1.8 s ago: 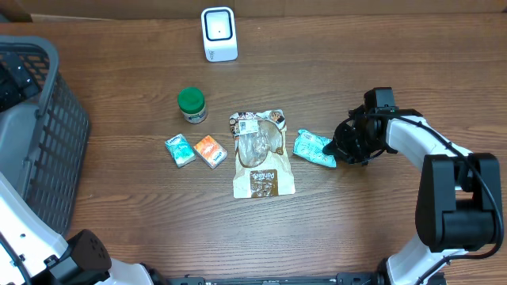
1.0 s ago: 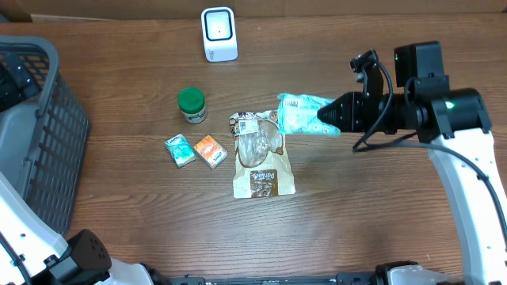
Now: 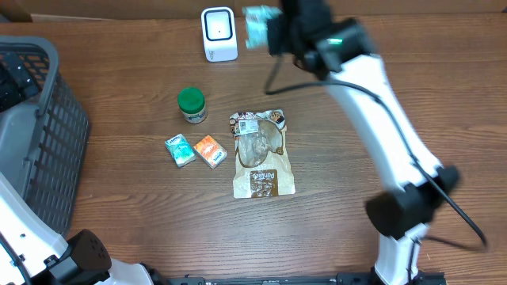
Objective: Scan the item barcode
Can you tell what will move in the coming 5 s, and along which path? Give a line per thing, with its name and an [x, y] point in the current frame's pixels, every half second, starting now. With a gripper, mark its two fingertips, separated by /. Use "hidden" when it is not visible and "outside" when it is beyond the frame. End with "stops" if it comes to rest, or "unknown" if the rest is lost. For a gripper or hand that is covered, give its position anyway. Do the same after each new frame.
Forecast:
teal wipes packet: [264, 26] [239, 9] [231, 7] [226, 11] [222, 11] [259, 15] [345, 54] [374, 121] [379, 146] [383, 148] [383, 148]
robot's right gripper: [280, 20]/[280, 20] outside [236, 5]/[236, 5] [223, 12]/[223, 12] [223, 11]/[222, 9] outside [389, 72]/[389, 72] [390, 126]/[390, 126] [382, 135]/[400, 149] [362, 102]/[385, 113] [322, 105]/[349, 111]

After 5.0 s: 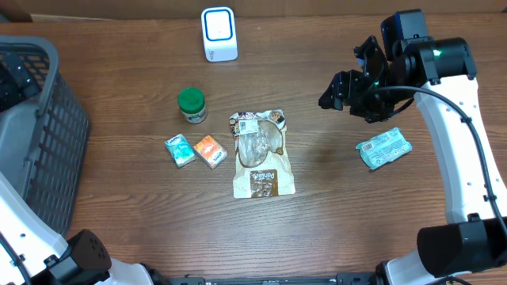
robot's right gripper: [322, 105]/[349, 111] [322, 88]/[348, 94] [322, 88]/[348, 94] [321, 88]/[348, 94] [315, 91]/[343, 96] [315, 91]/[343, 95] [316, 91]/[343, 95] [302, 102]/[334, 108] [289, 139]/[314, 143] [268, 142]/[290, 144] [266, 141]/[287, 142]

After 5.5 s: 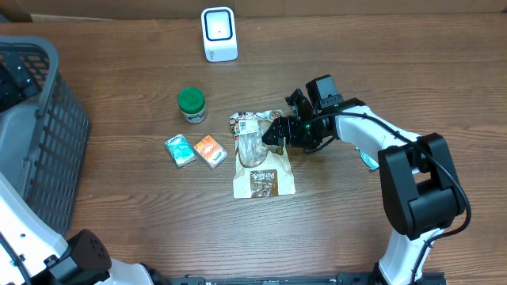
beige and brown snack pouch: [261, 154] [261, 154] [261, 154] [261, 154] [261, 154] [261, 154] [262, 152] [263, 149] [265, 146] [266, 103] [261, 66]
robot's left gripper: outside/[32, 76] outside/[32, 76] [23, 87]/[46, 72] [192, 118]/[192, 118] [235, 139]/[235, 139] [241, 141]/[241, 141] [241, 146]/[241, 145] [231, 143]/[231, 143] [226, 92]/[226, 92] [147, 74]/[147, 73] [84, 79]/[112, 71]
robot's right gripper: [266, 141]/[287, 142] [266, 141]/[287, 143] [266, 143]/[287, 145] [268, 141]/[287, 145] [269, 141]/[287, 145] [270, 139]/[285, 145] [259, 144]/[272, 149] [265, 149]/[266, 149] [272, 143]/[273, 143] [274, 88]/[275, 88] [264, 11]/[265, 11]

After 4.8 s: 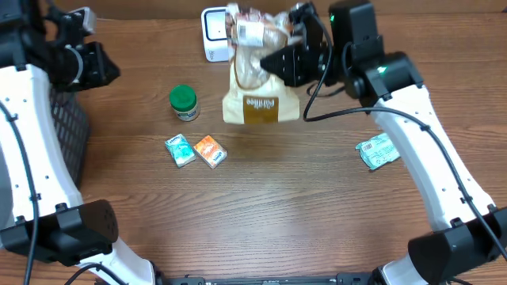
beige and brown snack pouch: [261, 66] hidden [247, 8] [245, 11] [254, 22] [316, 44] [372, 91] [390, 133] [393, 146] stops
robot's left gripper: [110, 74]/[117, 72] [78, 81]/[118, 69] stops
robot's right gripper: [266, 59]/[267, 59] outside [245, 2]/[245, 2] [246, 10]/[246, 10] [247, 23]/[247, 22] [321, 8]/[322, 7] [402, 86]/[403, 87] [410, 134]/[414, 138] [398, 134]/[426, 159] [397, 113]/[428, 137] [343, 122]/[376, 134]

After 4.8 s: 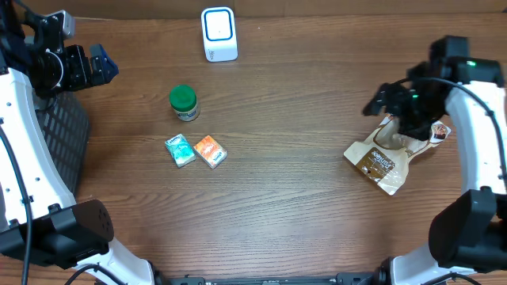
small orange tissue pack: [210, 151] [210, 151] [210, 151] [210, 151] [210, 151] [210, 151] [210, 151] [210, 151] hidden hidden [218, 141]
robot's right gripper: [364, 114]/[396, 130] [314, 126]/[346, 132] [295, 96]/[324, 99] [278, 86]/[313, 86] [270, 97]/[304, 96] [269, 101]/[303, 99] [258, 104]/[286, 102] [214, 137]/[232, 131] [205, 162]/[206, 162] [210, 166]/[210, 166] [247, 136]/[247, 136]

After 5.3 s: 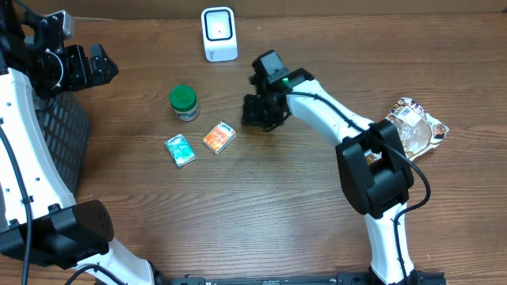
small orange tissue pack: [219, 138] [220, 138] [223, 146] [233, 158] hidden hidden hidden [230, 138] [229, 138] [224, 135] [218, 129]
robot's right gripper: [244, 122]/[248, 123] [201, 120]/[211, 118] [208, 133]/[224, 131] [222, 145]/[240, 142] [226, 141]/[226, 141] [235, 173]/[235, 173] [247, 128]/[248, 128] [240, 132]/[251, 133] [233, 145]/[240, 145] [231, 149]/[231, 149] [231, 122]/[231, 122]

